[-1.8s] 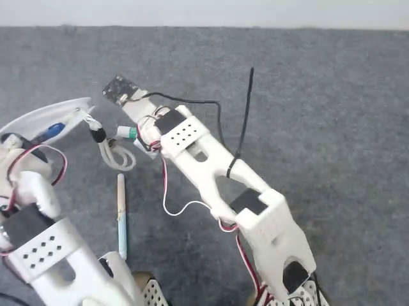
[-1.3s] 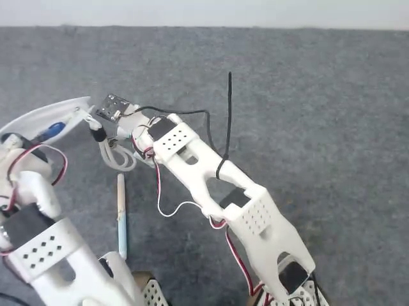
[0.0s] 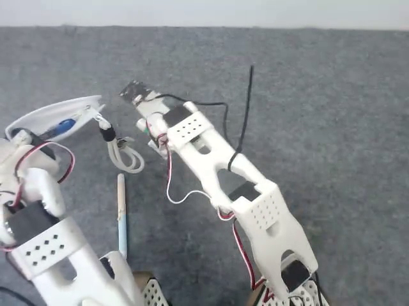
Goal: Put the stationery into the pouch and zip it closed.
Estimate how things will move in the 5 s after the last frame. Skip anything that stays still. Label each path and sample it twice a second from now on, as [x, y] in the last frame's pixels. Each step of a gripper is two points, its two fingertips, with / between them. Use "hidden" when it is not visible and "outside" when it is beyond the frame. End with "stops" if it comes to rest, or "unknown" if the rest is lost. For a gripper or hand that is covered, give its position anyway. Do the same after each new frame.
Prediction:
translucent zipper pouch: [54, 120] [61, 119] [61, 120] [61, 120] [62, 121] [63, 122] [64, 123] [68, 123] [80, 122] [91, 121] [122, 122]
green and white glue stick: [160, 135] hidden hidden [222, 173] [222, 174] [223, 176] [226, 182] [227, 185] [223, 180] [218, 175] [221, 165]
dark blue capped pen: [52, 131] [59, 129] [59, 130] [59, 130] [60, 131] [62, 133] [63, 133] [66, 132] [75, 129] [84, 126] [112, 122]
left gripper: [8, 132]/[15, 129] [15, 129]/[22, 126] [15, 129]/[22, 126] [15, 129]/[22, 126] [16, 130]/[23, 127] [17, 131]/[25, 129] [18, 132]/[26, 129] [23, 131]/[30, 128] [34, 128]/[42, 125] [46, 125]/[53, 122] [76, 118]/[84, 116]
right gripper: [156, 140]/[162, 129] [196, 136]/[206, 129] [210, 159]/[220, 153] [211, 168]/[221, 161] [210, 168]/[220, 161] [209, 169]/[220, 162] [211, 172]/[222, 165] [211, 173]/[223, 167] [208, 170]/[220, 164] [205, 166]/[217, 161] [211, 155]/[224, 150]

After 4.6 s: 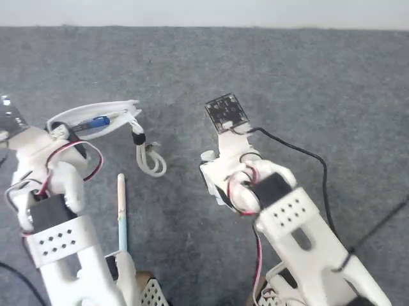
translucent zipper pouch: [93, 121] [129, 122] [162, 119] [168, 121] [168, 125] [168, 129] [168, 129] [168, 130] [166, 131] [162, 131] [138, 127]
green and white glue stick: [217, 174] [222, 163] [230, 149] [225, 141] [216, 134] [208, 128] [189, 122] [170, 116] [158, 120] [143, 126] [124, 128]
dark blue capped pen: [86, 125] [119, 122] [155, 116] [162, 119] [162, 124] [163, 129] [163, 130] [163, 131] hidden hidden hidden
left gripper: [49, 125]/[56, 122] [83, 116]/[91, 115] [113, 102]/[121, 104] [121, 102]/[128, 105] [123, 107]/[130, 109] [125, 112]/[132, 113] [124, 112]/[131, 113] [124, 113]/[131, 114] [120, 115]/[127, 116] [114, 117]/[122, 117] [90, 119]/[98, 118]
right gripper: [204, 166]/[216, 161] [213, 152]/[226, 148] [222, 138]/[236, 136] [217, 132]/[231, 128] [207, 128]/[222, 121] [198, 124]/[213, 114] [178, 115]/[192, 106] [158, 107]/[171, 99] [157, 121]/[166, 114] [155, 138]/[160, 134] [161, 153]/[167, 149]

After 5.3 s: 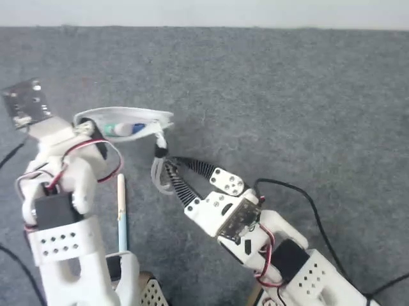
translucent zipper pouch: [123, 124] [98, 122] [43, 122] stops
green and white glue stick: [112, 129] [86, 131] [27, 131] stops
peach and light blue pen: [122, 217] [122, 217] [122, 217] [122, 217] [122, 217] [122, 217] [124, 212] [139, 210] [158, 209] stops
dark blue capped pen: [123, 129] [99, 130] [45, 133] stops
left gripper: [76, 120]/[84, 118] [50, 122]/[58, 119] [1, 133]/[6, 129] stops
right gripper: [165, 161]/[171, 157] [142, 182]/[146, 178] [125, 200]/[130, 193] [118, 202]/[131, 194] [116, 202]/[134, 195] [115, 200]/[133, 196] [119, 196]/[130, 194] [129, 193]/[141, 188] [141, 190]/[154, 182] [142, 193]/[155, 185] [143, 195]/[155, 189]

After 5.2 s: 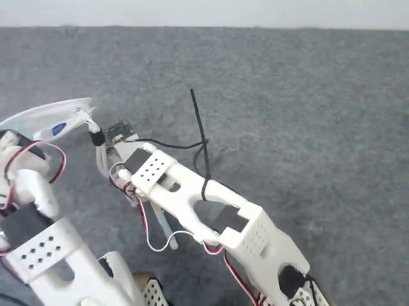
translucent zipper pouch: [43, 122] [50, 120] [80, 119] [114, 119] [139, 124] [141, 126] [151, 128] [157, 130] stops
green and white glue stick: [27, 131] [34, 129] [65, 126] [99, 123] [121, 124] [123, 125] [134, 127] [140, 128] stops
peach and light blue pen: [157, 210] [162, 211] [182, 176] [206, 136] [222, 120] [221, 117] [217, 114] [207, 112] [190, 108] [176, 107] [169, 122]
dark blue capped pen: [45, 133] [52, 131] [80, 127] [112, 125] [134, 128] [136, 129] [147, 131] [153, 133] [153, 133] [153, 133] hidden
left gripper: [1, 133]/[6, 129] [4, 130]/[11, 127] [32, 121]/[40, 118] [66, 112]/[74, 109] [91, 108]/[98, 108] [93, 109]/[101, 109] [104, 110]/[112, 111] [111, 111]/[119, 112] stops
right gripper: [144, 196]/[155, 191] [150, 197]/[159, 192] [175, 160]/[185, 158] [204, 118]/[215, 120] [223, 100]/[234, 103] [223, 94]/[234, 98] [219, 98]/[234, 98] [210, 98]/[226, 96] [192, 93]/[208, 91] [173, 94]/[189, 90] [170, 118]/[182, 112]

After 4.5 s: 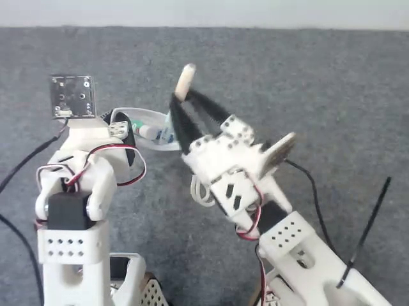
translucent zipper pouch: [157, 130] [157, 131] [157, 133] [157, 133] [156, 132] [154, 132] [152, 131] [139, 129] [131, 127] [128, 126] [128, 126]
green and white glue stick: [141, 129] [140, 129] [139, 130] [139, 130] [139, 130] [138, 129] [136, 129] [126, 129] [119, 129] stops
peach and light blue pen: [176, 107] [169, 122] [163, 138] [158, 135] [149, 134] [145, 135] [140, 136] [129, 135] [123, 135] stops
dark blue capped pen: [153, 133] hidden hidden hidden [154, 135] [153, 135] [152, 134] [142, 133] [135, 131] [132, 131] [132, 131]
left gripper: [112, 111]/[120, 112] [112, 112]/[120, 113] [112, 113]/[120, 114] [112, 113]/[120, 114] [111, 113]/[119, 114] [109, 114]/[117, 114] [107, 115]/[115, 115] [92, 117]/[100, 117] [84, 119]/[92, 117] [81, 119]/[88, 117] [81, 119]/[88, 117]
right gripper: [173, 94]/[189, 90] [170, 118]/[182, 112] [167, 142]/[176, 133] [158, 136]/[167, 128] [152, 134]/[162, 124] [154, 136]/[169, 120] [156, 138]/[176, 116] [168, 149]/[189, 127] [164, 156]/[185, 136] [152, 159]/[171, 141] [153, 155]/[168, 141]

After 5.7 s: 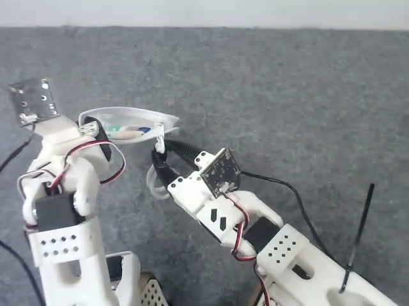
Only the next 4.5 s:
translucent zipper pouch: [128, 126] [128, 128] [135, 132] [163, 133] [184, 137] [195, 146] [203, 153] [218, 147] [231, 139] [230, 145]
green and white glue stick: [116, 129] [116, 130] hidden hidden [193, 118] hidden hidden hidden [242, 134] [242, 143]
peach and light blue pen: [120, 135] [120, 136] [125, 133] hidden hidden hidden [212, 154] [220, 146] [230, 138] [229, 144]
left gripper: [81, 119]/[88, 117] [81, 119]/[88, 117] [79, 117]/[105, 110] [120, 125]/[154, 135] [148, 131]/[186, 153] [149, 135]/[190, 154] [142, 136]/[188, 153] [140, 138]/[187, 155] [153, 147]/[195, 166] [166, 150]/[199, 167]
right gripper: [153, 150]/[164, 141] [157, 156]/[166, 149] [153, 200]/[160, 187] [149, 213]/[156, 198] [146, 221]/[154, 205] [153, 215]/[162, 196] [163, 200]/[175, 181] [181, 178]/[196, 164] [197, 166]/[212, 154] [195, 181]/[210, 168]

